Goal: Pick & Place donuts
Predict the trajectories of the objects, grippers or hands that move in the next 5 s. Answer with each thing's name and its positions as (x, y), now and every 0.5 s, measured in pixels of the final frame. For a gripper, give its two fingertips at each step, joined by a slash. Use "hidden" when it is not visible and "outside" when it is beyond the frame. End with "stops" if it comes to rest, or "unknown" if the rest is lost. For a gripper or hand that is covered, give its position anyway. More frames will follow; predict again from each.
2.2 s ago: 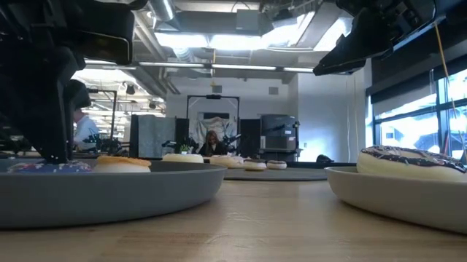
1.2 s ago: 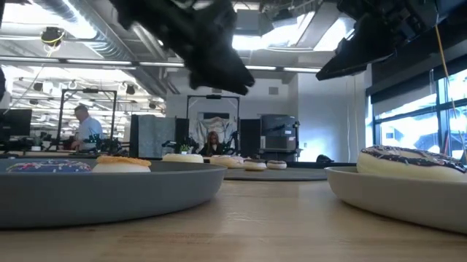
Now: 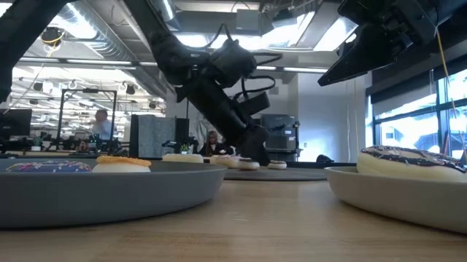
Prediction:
small chocolate crumb donut: (248, 164) (247, 164) (246, 164) (219, 154) (185, 140) (151, 127) (133, 146) (127, 155) (129, 155) stops
robot's left gripper: (262, 159)/(269, 164) (250, 155)/(256, 162) (248, 164)/(253, 169) (254, 152)/(254, 152) (224, 103)/(224, 103) (150, 128)/(148, 128) (124, 157)/(122, 157) (125, 158)/(121, 159) (129, 156)/(119, 160) (132, 156)/(116, 161) (132, 156)/(115, 161)

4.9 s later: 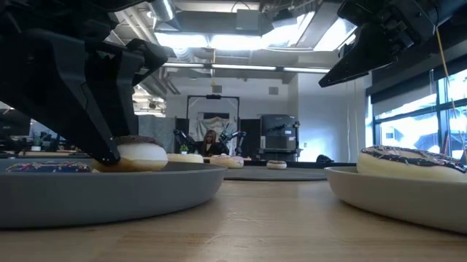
small chocolate crumb donut: (131, 156) (131, 156) (131, 156) (126, 162) (125, 165) (123, 171) stops
robot's left gripper: (132, 156)/(116, 161) (134, 155)/(112, 162) (135, 155)/(112, 162) (137, 154)/(109, 163) (137, 154)/(106, 163) (145, 122)/(116, 125) (209, 60)/(203, 58) (205, 106)/(209, 107) (184, 116)/(193, 118) (182, 146)/(188, 149) (182, 156)/(187, 159)

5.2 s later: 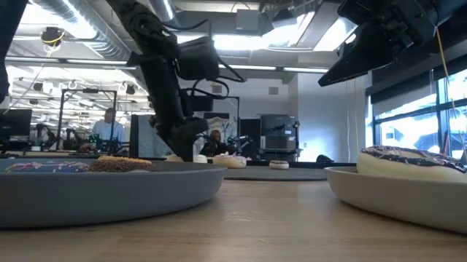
large white sprinkled donut: (187, 161) (190, 158) (281, 71) (341, 53) (412, 56) (411, 107) (402, 145) (408, 148) (414, 156) stops
robot's left gripper: (184, 162)/(189, 165) (191, 156)/(192, 156) (272, 70)/(272, 70) (320, 32)/(320, 31) (417, 26)/(418, 25) (421, 97)/(423, 97) (395, 128)/(402, 127) (394, 132)/(417, 128) (414, 89)/(461, 67) (255, 85)/(267, 85) (231, 125)/(240, 125)
robot's right gripper: (325, 79)/(320, 83) (325, 79)/(320, 83) (331, 79)/(326, 84) (348, 54)/(340, 63) (351, 57)/(342, 66) (350, 56)/(342, 66) (350, 57)/(342, 66) (351, 57)/(343, 66) (352, 57)/(343, 66) (340, 51)/(332, 59) (315, 67)/(313, 70)

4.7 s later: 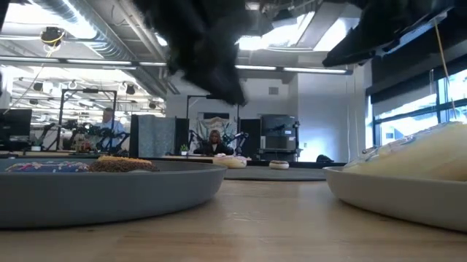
large pink frosted donut: (230, 162) (230, 162) (230, 162) (230, 162) (230, 162) (230, 162) (229, 161) (236, 159) (283, 148) (310, 147) (309, 153)
robot's left gripper: (235, 103)/(245, 103) (235, 127)/(244, 127) (228, 130)/(236, 132) (230, 136)/(237, 136) (227, 138)/(230, 139) (225, 156)/(226, 158) (226, 161)/(227, 164) (228, 151)/(228, 151) (285, 117)/(285, 117) (297, 140)/(297, 140) (296, 143)/(296, 143)
robot's right gripper: (328, 57)/(324, 63) (310, 72)/(309, 76) (307, 94)/(306, 96) (293, 106)/(292, 105) (290, 103)/(289, 102) (290, 102)/(289, 102) (290, 103)/(289, 102) (290, 103)/(289, 102) (310, 75)/(308, 77) (338, 99)/(331, 102) (321, 131)/(313, 130)

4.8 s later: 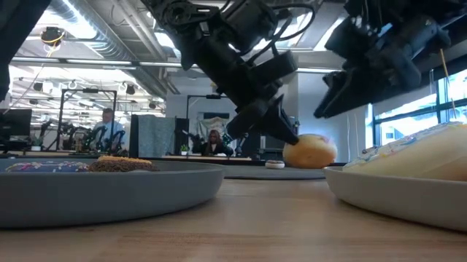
large pink frosted donut: (310, 152) (307, 154) (306, 155) (305, 154) (314, 133) (402, 79) hidden hidden hidden hidden hidden
robot's left gripper: (298, 142)/(298, 142) (296, 143)/(296, 143) (297, 141)/(297, 142) (298, 138)/(298, 139) (286, 109)/(286, 110) (265, 111)/(266, 108) (264, 113)/(267, 108) (264, 113)/(267, 108) (264, 113)/(267, 108) (265, 112)/(268, 107) (269, 106)/(273, 100)
robot's right gripper: (323, 116)/(315, 116) (322, 144)/(314, 143) (316, 148)/(312, 147) (313, 149)/(313, 148) (317, 125)/(317, 125) (393, 50)/(392, 51) outside outside outside outside outside/(457, 55)

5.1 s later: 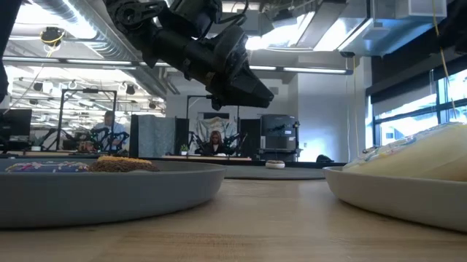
robot's left gripper: (270, 105)/(274, 98) (271, 102)/(275, 96) (275, 90)/(279, 86) (284, 121)/(288, 120) (280, 144)/(286, 144) (290, 141)/(295, 139) (279, 98)/(283, 96) (240, 91)/(243, 88) (223, 99)/(225, 95) stops
robot's right gripper: (459, 53)/(438, 49) (407, 89)/(400, 82) (386, 57)/(374, 66) (382, 46)/(369, 54) (375, 54)/(364, 62) (369, 58)/(360, 66) (329, 87)/(328, 94) (289, 101)/(292, 107) (270, 141)/(274, 144) (276, 162)/(282, 163) (279, 164)/(280, 164)

